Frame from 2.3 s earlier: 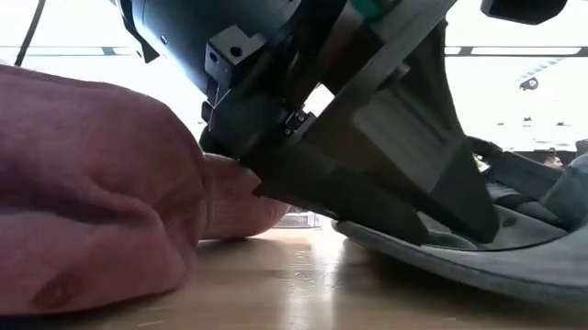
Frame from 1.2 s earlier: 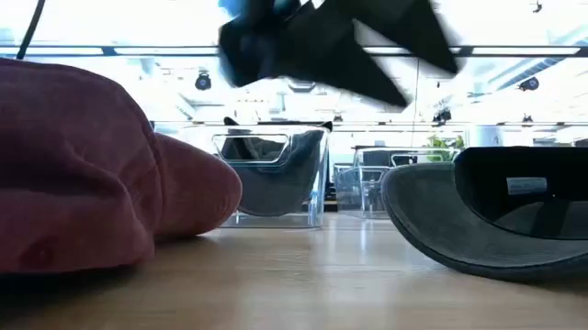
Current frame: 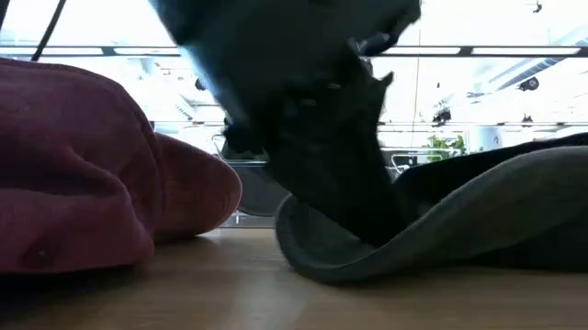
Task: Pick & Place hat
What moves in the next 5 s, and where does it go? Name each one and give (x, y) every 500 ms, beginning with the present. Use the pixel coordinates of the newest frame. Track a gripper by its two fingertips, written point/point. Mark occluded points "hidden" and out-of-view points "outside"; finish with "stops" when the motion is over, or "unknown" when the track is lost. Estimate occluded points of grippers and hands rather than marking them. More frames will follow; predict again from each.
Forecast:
dark gray baseball cap: (450, 209) (446, 216) (443, 223) (439, 219) (435, 211) (434, 210) (434, 211) (424, 198) (400, 166) (377, 135) (357, 92)
maroon baseball cap: (78, 169) (78, 169) (78, 169) (78, 169) (78, 169) (74, 170) (69, 176) (65, 182) (67, 178) (69, 175) (69, 174)
robot's left gripper: (367, 235)/(393, 248) (316, 245)/(330, 265) (371, 221)/(395, 236) (369, 203)/(402, 211) (448, 128)/(495, 115) (367, 100)/(389, 99) (294, 170)/(282, 191) (315, 164)/(312, 183) (395, 15)/(413, 0) outside outside
robot's right gripper: outside outside (518, 165)/(534, 180) (464, 145)/(471, 162) (527, 163)/(520, 170) (494, 83)/(472, 98) (472, 159)/(459, 156) (456, 192)/(456, 191) (416, 52)/(416, 52) (408, 31)/(408, 31) (357, 4)/(357, 4)

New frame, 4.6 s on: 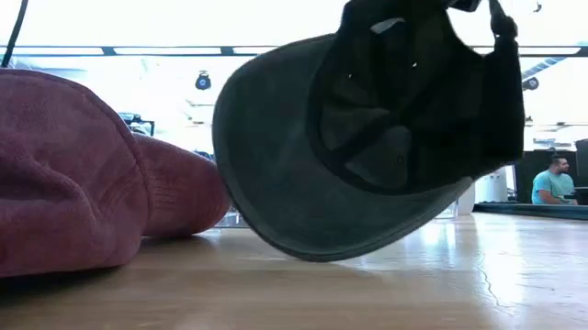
dark gray baseball cap: (372, 128) (354, 82) (357, 75) (360, 67) (364, 60) (407, 80) (441, 102) (439, 131) (436, 160) (409, 160) (397, 174)
maroon baseball cap: (69, 174) (69, 174) (66, 173) (63, 172) (60, 171) (60, 171) (60, 171) (60, 171) (60, 171) (55, 170) (51, 170)
robot's left gripper: outside outside outside outside (363, 28)/(387, 31) (338, 7)/(365, 5) outside outside (353, 30)/(372, 24) (317, 129)/(317, 141) (330, 139)/(338, 145)
robot's right gripper: (403, 36)/(403, 36) outside (381, 5)/(381, 5) outside outside outside (433, 3)/(433, 3) outside (457, 109)/(457, 109) (404, 99)/(404, 99) (383, 118)/(405, 134)

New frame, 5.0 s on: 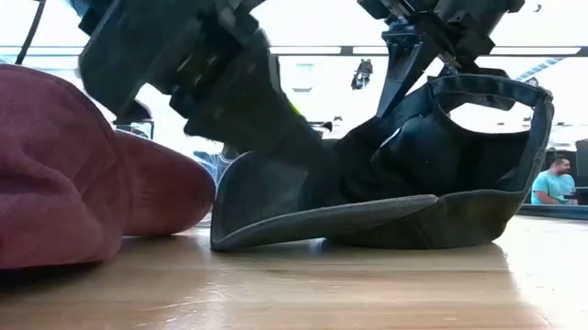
dark gray baseball cap: (397, 174) (400, 178) (403, 181) (398, 186) (379, 192) (356, 196) (333, 200) (323, 202) (323, 202) (323, 204) (283, 209)
maroon baseball cap: (51, 170) (51, 170) (51, 170) (51, 170) (49, 170) (34, 170) (20, 170) (12, 175) (11, 182) (11, 180) (4, 172)
robot's left gripper: (330, 139)/(338, 145) (319, 123)/(322, 130) (288, 135)/(282, 141) (297, 151)/(293, 155) (306, 195)/(303, 204) (315, 172)/(320, 181) (273, 100)/(270, 102) (246, 149)/(232, 147) (249, 192)/(237, 197) (272, 180)/(270, 182) (272, 196)/(270, 202)
robot's right gripper: (383, 118)/(405, 134) (451, 119)/(471, 126) (510, 93)/(526, 102) (526, 158)/(549, 175) (396, 177)/(418, 196) (336, 218)/(356, 232) (350, 146)/(354, 161) (401, 156)/(388, 160) (424, 165)/(411, 171) (389, 168)/(372, 184) (306, 218)/(298, 228)

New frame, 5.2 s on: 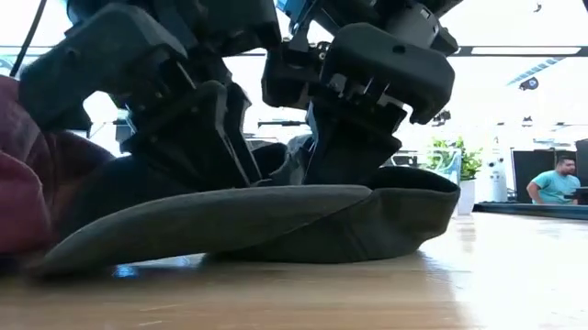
dark gray baseball cap: (255, 211) (255, 211) (247, 212) (269, 218) (316, 226) (335, 229) (387, 224) (473, 215) (469, 229) (469, 229) (476, 218)
clear plastic bin: (252, 179) (252, 179) (252, 179) (252, 179) (252, 179) (252, 179) (247, 178) (239, 177) (239, 175) (239, 175) (234, 174)
robot's left gripper: (272, 182)/(269, 189) (195, 136)/(182, 139) (151, 131)/(135, 136) (160, 175)/(142, 174) (252, 61)/(254, 41) (356, 94)/(373, 72) (280, 171)/(289, 164) (257, 171)/(264, 161) (333, 52)/(351, 29) (380, 124)/(410, 107) (316, 157)/(341, 151)
robot's right gripper: (305, 228)/(298, 235) (312, 205)/(304, 215) (333, 168)/(326, 182) (368, 230)/(358, 241) (418, 208)/(404, 220) (467, 189)/(442, 200) (518, 242)/(489, 242) (549, 230)/(516, 227) (511, 141)/(487, 155) (466, 188)/(454, 196) (570, 243)/(537, 241)

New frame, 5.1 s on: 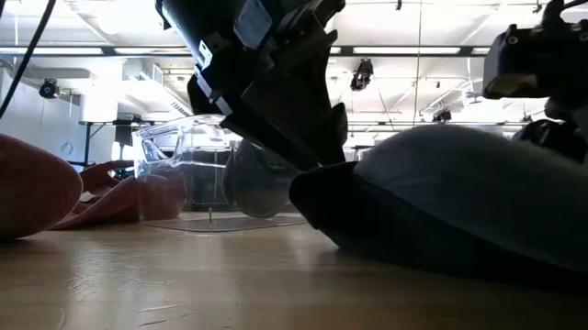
dark gray baseball cap: (478, 215) (492, 211) (493, 220) (494, 235) (488, 239) (492, 236) (500, 227) (510, 212) (495, 229) (505, 243) (505, 243)
robot's left gripper: (315, 158)/(340, 151) (403, 33)/(438, 4) (472, 133)/(530, 107) (457, 252)/(522, 252) (459, 231)/(520, 230) (467, 230)/(535, 225) (488, 205)/(564, 191) (435, 172)/(485, 163) (362, 232)/(401, 235) (416, 111)/(458, 92) (305, 64)/(351, 14)
robot's right gripper: (576, 243)/(541, 239) (567, 200)/(530, 205) (544, 156)/(513, 163) (544, 163)/(514, 169) (560, 175)/(521, 183) (501, 122)/(471, 138) (541, 226)/(499, 226) outside/(543, 253) outside/(565, 260) outside/(544, 182) outside/(532, 152)

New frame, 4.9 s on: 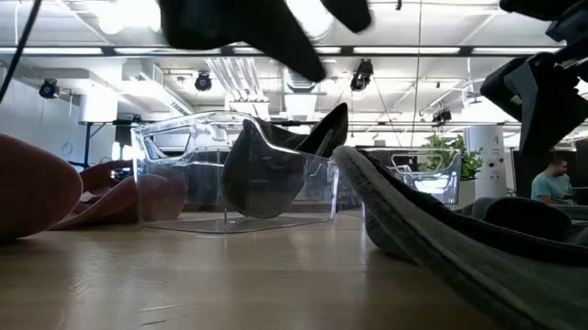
dark gray baseball cap: (505, 243) (505, 243) (505, 243) (505, 243) (503, 237) (501, 228) (494, 220) (484, 213) (472, 180) (417, 74) (360, 32)
robot's left gripper: (333, 56)/(374, 11) (309, 147)/(363, 105) (356, 151)/(412, 98) (376, 179)/(434, 129) (414, 136)/(427, 125) (399, 132)/(401, 131) (393, 117)/(394, 116) (383, 132)/(384, 131) (362, 108)/(363, 107) (323, 29)/(324, 28) (273, 5)/(274, 4)
robot's right gripper: outside/(534, 156) outside/(553, 157) outside/(552, 157) outside/(553, 168) outside/(551, 167) (546, 135)/(513, 165) (513, 221)/(495, 239) (494, 140)/(471, 170) (515, 85)/(495, 114) (549, 96)/(528, 121) (515, 2)/(507, 53)

